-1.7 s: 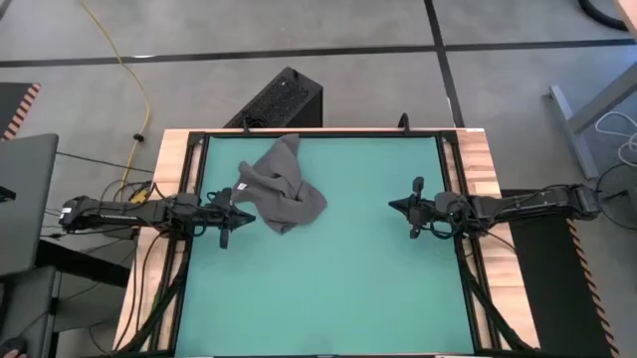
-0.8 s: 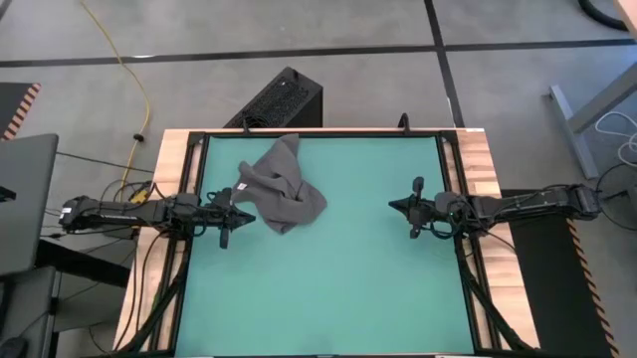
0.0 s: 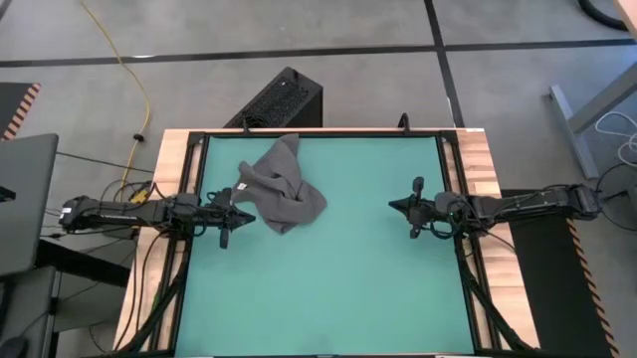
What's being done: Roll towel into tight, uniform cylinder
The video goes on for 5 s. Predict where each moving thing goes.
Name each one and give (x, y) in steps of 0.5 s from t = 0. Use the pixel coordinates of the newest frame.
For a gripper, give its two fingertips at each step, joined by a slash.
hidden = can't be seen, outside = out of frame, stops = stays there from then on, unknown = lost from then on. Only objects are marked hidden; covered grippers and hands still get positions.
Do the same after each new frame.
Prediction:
robot's left gripper: (256, 219)/(256, 219) (256, 219)/(256, 219) (256, 214)/(256, 214) (259, 219)/(259, 219) (282, 235)/(282, 235) (291, 228)/(291, 228) (292, 221)/(292, 221) (291, 213)/(291, 213) (291, 207)/(291, 207) (292, 215)/(292, 215) (286, 253)/(286, 253)
robot's right gripper: (387, 204)/(387, 202) (387, 204)/(387, 202) (385, 200)/(386, 199) (385, 196)/(386, 195) (386, 193)/(386, 192) (401, 195)/(401, 194) (369, 199)/(369, 198) (325, 218)/(326, 207) (311, 217)/(311, 207) (319, 225)/(319, 225) (346, 253)/(346, 253)

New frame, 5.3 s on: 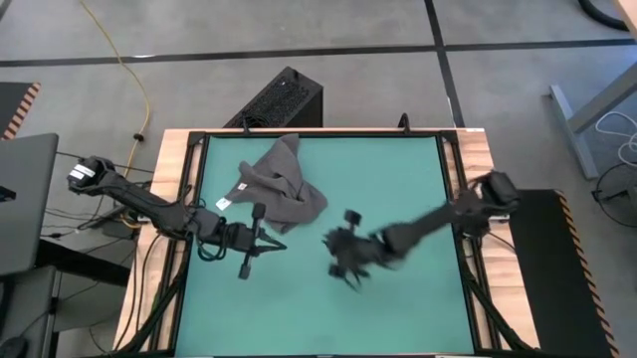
gray towel: (281, 189) (281, 189) (280, 185) (313, 226) (326, 245) (330, 247) (330, 247) (331, 247) (333, 248) (338, 247) (337, 254)
robot's left gripper: (287, 247)/(287, 247) (283, 222)/(283, 224) (269, 195)/(272, 199) (271, 226)/(270, 231) (293, 250)/(292, 256) (307, 270)/(306, 275) (315, 284)/(312, 291) (318, 282)/(316, 292) (317, 281)/(317, 284) (312, 261)/(312, 261) (287, 234)/(287, 234)
robot's right gripper: (321, 239)/(323, 234) (301, 220)/(304, 208) (306, 200)/(306, 199) (331, 224)/(331, 223) (366, 230)/(371, 221) (377, 249)/(383, 236) (384, 260)/(389, 248) (384, 267)/(389, 256) (382, 267)/(387, 256) (383, 269)/(388, 258) (361, 253)/(367, 241)

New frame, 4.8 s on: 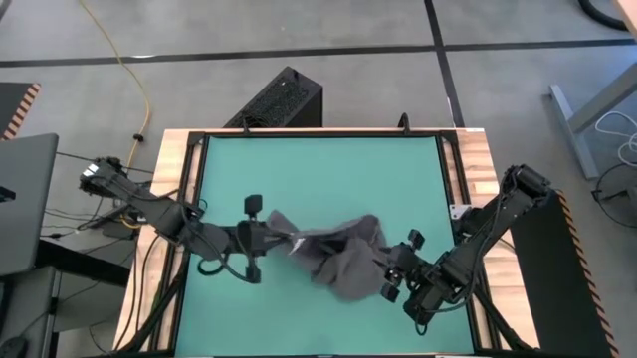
gray towel: (338, 254) (336, 254) (333, 254) (332, 254) (334, 248) (320, 201) (320, 189) (320, 220) (319, 233) stops
robot's left gripper: (291, 237)/(291, 238) (285, 234)/(285, 234) (283, 236)/(283, 236) (283, 237)/(283, 237) (283, 230)/(283, 230) (253, 166)/(254, 167) (233, 134)/(233, 134) (264, 197)/(264, 197) (268, 215)/(269, 215) (258, 199)/(258, 200) (258, 202)/(258, 203)
robot's right gripper: (371, 257)/(377, 247) (363, 223)/(373, 210) (361, 231)/(373, 224) (361, 231)/(373, 225) (364, 226)/(365, 225) (386, 184)/(386, 184) (398, 197)/(398, 197) (391, 229)/(391, 228) (367, 232)/(367, 230) (376, 230)/(379, 219) (403, 264)/(408, 253)

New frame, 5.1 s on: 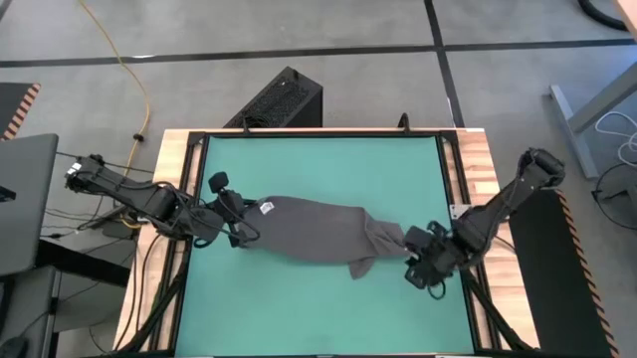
gray towel: (321, 233) (322, 233) (322, 233) (322, 231) (314, 225) (305, 248) (319, 274) (318, 204) (316, 187) (329, 261) (331, 263)
robot's left gripper: (258, 202)/(258, 203) (260, 205)/(260, 205) (260, 205)/(260, 205) (263, 203)/(263, 203) (228, 177)/(228, 178) (166, 210)/(166, 210) (202, 212)/(202, 212) (224, 143)/(224, 144) (194, 169)/(194, 169) (224, 288)/(224, 289) (228, 278)/(228, 278)
robot's right gripper: (405, 264)/(411, 253) (408, 260)/(416, 250) (401, 258)/(413, 246) (412, 239)/(412, 238) (406, 230)/(406, 230) (432, 257)/(432, 257) (434, 263)/(434, 263) (412, 150)/(412, 150) (408, 202)/(408, 202) (429, 322)/(429, 322) (433, 295)/(433, 295)

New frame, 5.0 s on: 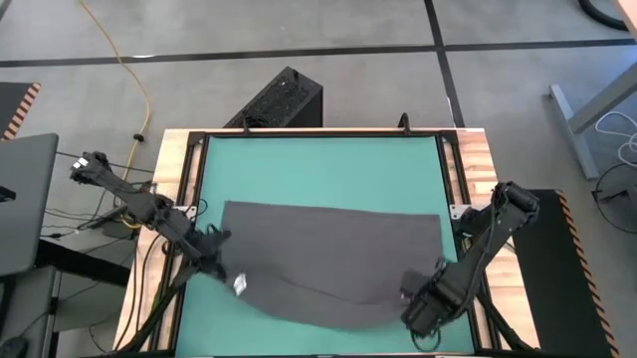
gray towel: (331, 263) (328, 251) (327, 246) (331, 243) (331, 243) (330, 243) (330, 243) (330, 243) (328, 238) (327, 237) (321, 260)
robot's left gripper: (228, 278)/(228, 278) (228, 224)/(228, 224) (220, 223)/(220, 223) (223, 219)/(223, 219) (222, 216)/(222, 216) (219, 209)/(222, 212) (236, 227)/(237, 229) (252, 252)/(252, 252) (247, 207)/(247, 207) (253, 231)/(253, 231) (256, 199)/(256, 199)
robot's right gripper: (433, 295)/(433, 295) (416, 254)/(416, 254) (431, 236)/(432, 235) (447, 234)/(448, 234) (432, 227)/(434, 226) (427, 219)/(435, 214) (389, 226)/(394, 221) (402, 247)/(404, 245) (390, 282)/(390, 282) (402, 255)/(402, 255) (381, 314)/(381, 313)

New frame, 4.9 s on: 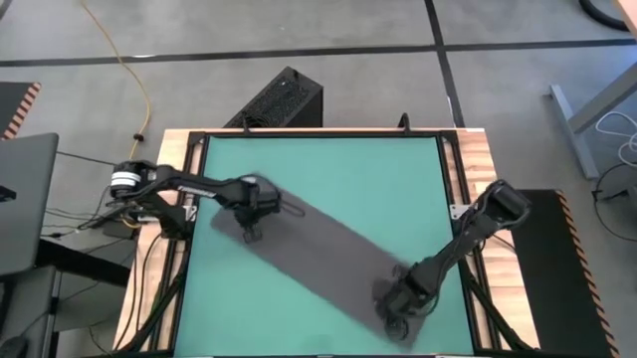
gray towel: (320, 261) (321, 259) (321, 259) (321, 259) (321, 259) (321, 258) (321, 257) (331, 255) (335, 243) (333, 237) (332, 237)
robot's left gripper: (251, 216)/(251, 216) (270, 195)/(270, 195) (248, 211)/(248, 211) (255, 207)/(255, 207) (258, 206)/(258, 206) (258, 206)/(258, 206) (260, 207)/(260, 207) (266, 208)/(266, 208) (285, 174)/(285, 174) (309, 197)/(309, 197) (324, 277)/(324, 277)
robot's right gripper: (390, 308)/(390, 308) (341, 242)/(341, 242) (304, 193)/(305, 192) (293, 193)/(295, 188) (292, 196)/(294, 191) (291, 192)/(292, 191) (299, 193)/(302, 187) (329, 214)/(330, 207) (367, 266)/(367, 259) (363, 265)/(361, 257) (365, 259)/(364, 253)

